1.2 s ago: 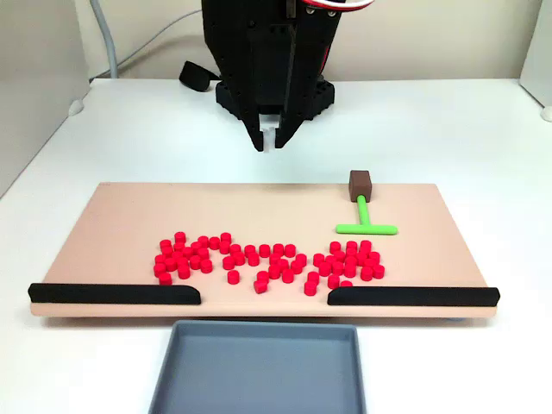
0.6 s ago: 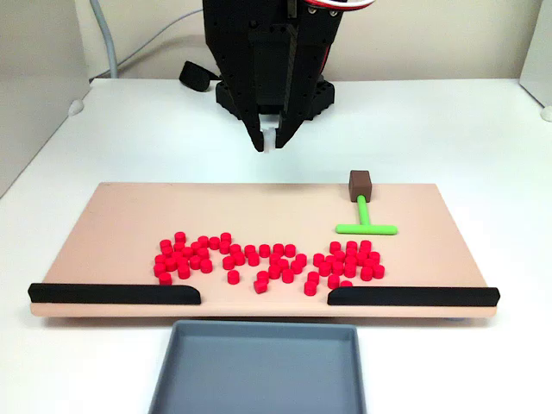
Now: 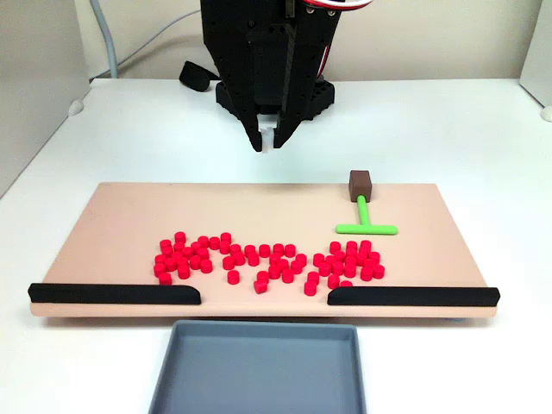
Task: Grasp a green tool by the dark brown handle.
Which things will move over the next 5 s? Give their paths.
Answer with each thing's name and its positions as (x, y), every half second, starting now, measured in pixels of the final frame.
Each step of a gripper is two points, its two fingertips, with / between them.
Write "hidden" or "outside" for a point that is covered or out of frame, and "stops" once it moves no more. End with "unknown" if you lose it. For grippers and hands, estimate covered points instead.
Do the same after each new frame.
green T-shaped tool with brown handle: (363, 204) (363, 204) (363, 204) (363, 204) (363, 204) (363, 204) (363, 204) (363, 204) (364, 204) (364, 201) (349, 177)
gripper: (262, 151)/(263, 151) (284, 151)/(284, 151) (331, 145)/(332, 145) (347, 143)/(349, 143) (347, 146)/(363, 146) (340, 164)/(367, 167) (341, 175)/(367, 177) (346, 189)/(368, 190) (348, 190)/(368, 191) (348, 189)/(362, 190) (341, 157)/(355, 157)

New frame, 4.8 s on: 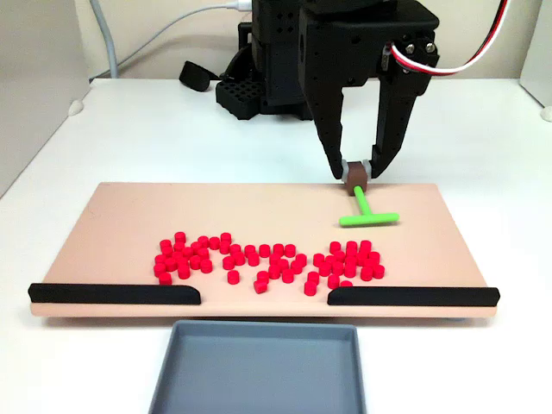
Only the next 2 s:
green T-shaped tool with brown handle: (362, 196) (329, 150) (270, 141) (254, 148) (256, 148)
gripper: (345, 181)/(359, 181) (309, 139)/(324, 139) (250, 127)/(265, 127) (241, 134)/(256, 135) (245, 134)/(260, 135)

